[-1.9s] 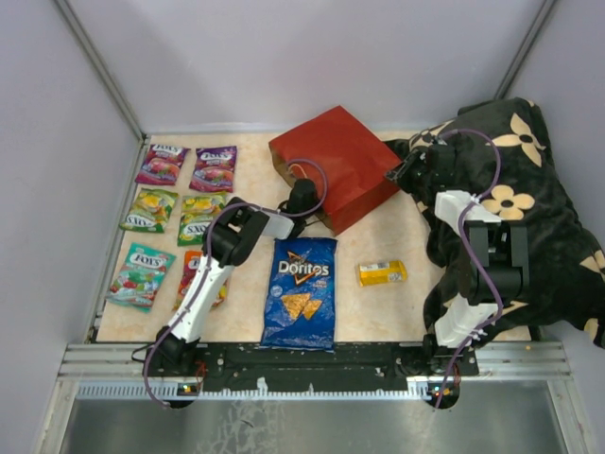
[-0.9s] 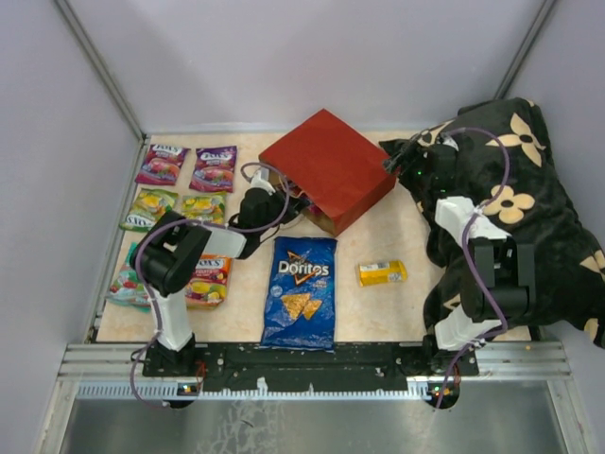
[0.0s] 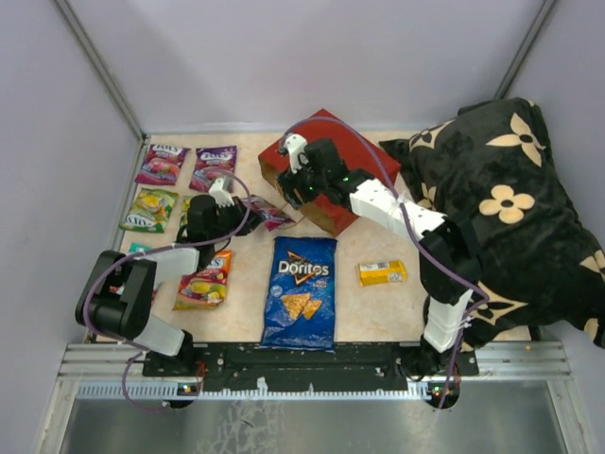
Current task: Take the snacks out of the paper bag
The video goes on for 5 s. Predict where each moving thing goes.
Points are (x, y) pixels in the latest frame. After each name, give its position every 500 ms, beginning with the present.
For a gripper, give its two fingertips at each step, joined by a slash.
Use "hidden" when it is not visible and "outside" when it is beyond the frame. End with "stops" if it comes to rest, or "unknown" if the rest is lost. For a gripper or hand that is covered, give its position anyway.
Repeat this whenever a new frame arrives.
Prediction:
red paper bag: (329, 170) (336, 168) (338, 169) (340, 168) (351, 153) (365, 139) (385, 130) (401, 128) (391, 130) (377, 133) (371, 134)
purple Fox's candy packet: (268, 213) (274, 207) (271, 202) (269, 184) (262, 173) (259, 166) stops
robot's left gripper: (264, 216)/(264, 216) (264, 214)/(264, 214) (259, 209)/(259, 209) (253, 191)/(253, 191) (242, 176)/(242, 176) (246, 172)/(246, 172) (237, 169)/(256, 168) (268, 155)/(289, 160) (325, 149)/(343, 151) (331, 123)/(350, 123) (329, 100)/(349, 101)
robot's right gripper: (285, 198)/(301, 184) (273, 203)/(286, 190) (284, 186)/(284, 186) (322, 121)/(323, 120) (379, 90)/(379, 90) (399, 95)/(399, 95) (442, 102)/(443, 102) (448, 126)/(448, 126) (413, 136)/(414, 136) (389, 124)/(389, 125) (386, 117)/(386, 117)

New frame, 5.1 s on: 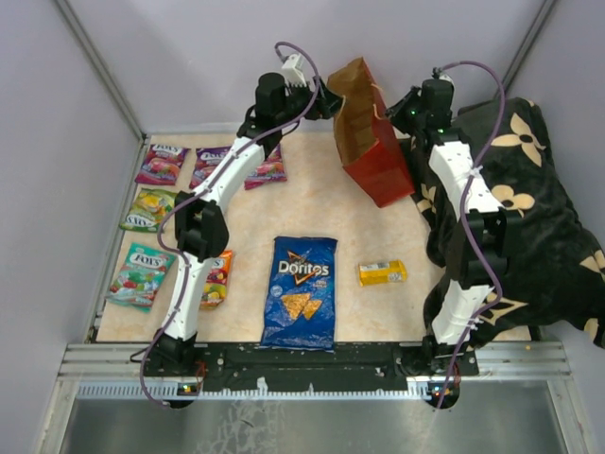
red paper bag: (371, 133) (361, 138) (356, 142) (357, 141) (357, 140) (355, 140) (346, 140) (332, 141) (323, 141) stops
robot's left gripper: (330, 101)/(347, 101) (328, 93)/(342, 94) (315, 94)/(335, 96) (272, 135)/(293, 134) (285, 155)/(296, 155) (292, 138)/(294, 138) (289, 105)/(289, 105) (292, 100)/(292, 100) (300, 98)/(300, 98) (301, 110)/(301, 110) (301, 111)/(301, 111)
robot's right gripper: (383, 114)/(384, 114) (382, 113)/(383, 114) (383, 111)/(385, 113) (383, 115)/(386, 117) (382, 119)/(384, 121) (381, 122)/(383, 124) (378, 121)/(381, 123) (380, 119)/(383, 121) (395, 97)/(402, 101) (373, 117)/(386, 130) (372, 119)/(373, 119)

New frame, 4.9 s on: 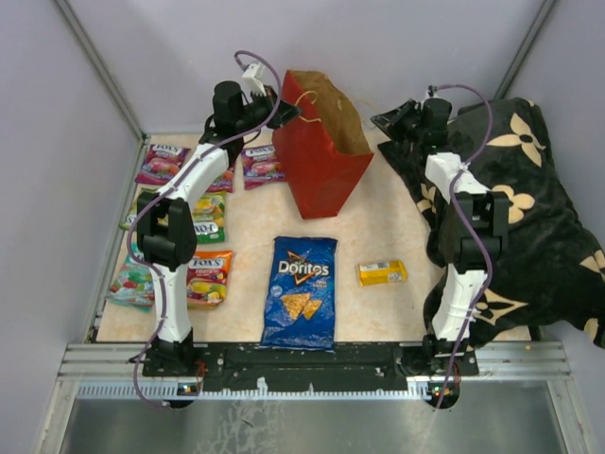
red paper bag: (321, 143) (326, 141) (317, 144) (309, 148) (311, 148) (317, 147) stops
blue Doritos bag: (301, 293) (301, 293) (301, 293) (301, 293) (301, 293) (301, 293) (289, 285) (274, 275) (269, 271) stops
robot's left gripper: (301, 111)/(301, 111) (310, 98)/(310, 98) (309, 99)/(324, 102) (259, 145)/(283, 150) (252, 205)/(275, 206) (254, 197)/(276, 198) (233, 193)/(257, 193) (226, 195)/(251, 194) (226, 195)/(250, 195) (206, 197)/(231, 191) (205, 200)/(230, 192)
robot's right gripper: (372, 119)/(373, 120) (385, 100)/(385, 100) (384, 97)/(396, 109) (408, 94)/(432, 111) (350, 203)/(378, 208) (325, 277)/(354, 275) (288, 269)/(318, 269) (264, 249)/(294, 251) (260, 242)/(291, 243) (251, 253)/(279, 239) (259, 251)/(285, 233)

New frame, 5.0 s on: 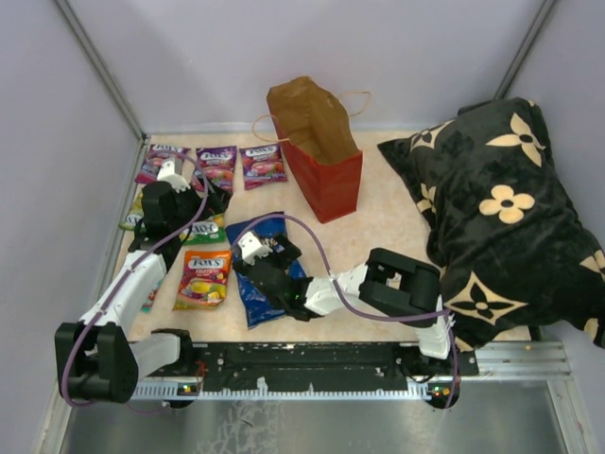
red paper bag: (317, 147) (317, 147) (317, 147) (317, 147) (317, 147) (319, 147) (320, 147) (320, 147) (320, 147) (327, 144) (345, 137)
blue Doritos bag: (268, 270) (268, 270) (269, 255) (270, 248) (272, 245) (273, 244) (270, 245) (265, 248) stops
robot's right gripper: (256, 253)/(282, 235) (237, 262)/(266, 247) (240, 244)/(270, 239) (241, 234)/(271, 232) (244, 192)/(273, 187) (260, 211)/(288, 200) (281, 246)/(311, 239) (271, 259)/(302, 256) (245, 214)/(277, 203) (259, 183)/(286, 171) (292, 160)/(319, 152)

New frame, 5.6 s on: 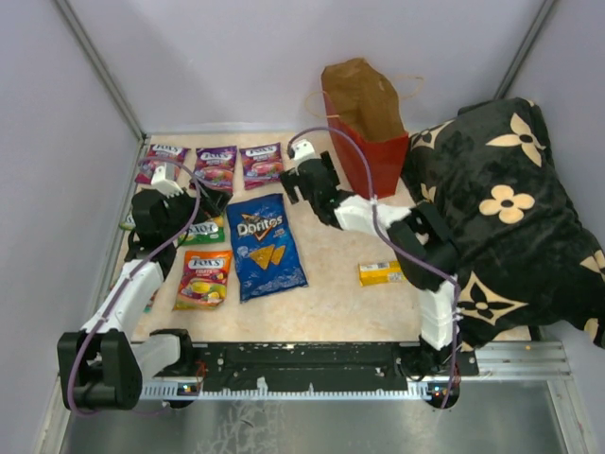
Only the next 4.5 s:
small yellow snack pack: (382, 272) hidden hidden hidden hidden hidden hidden hidden (316, 223) (316, 223)
robot's right gripper: (293, 186)/(321, 173) (328, 240)/(354, 231) (355, 264)/(368, 260) (358, 266)/(359, 265) (330, 235)/(331, 235) (293, 214)/(293, 214) (317, 230)/(317, 230) (322, 256)/(312, 227) (294, 212)/(310, 183) (323, 228)/(350, 223)

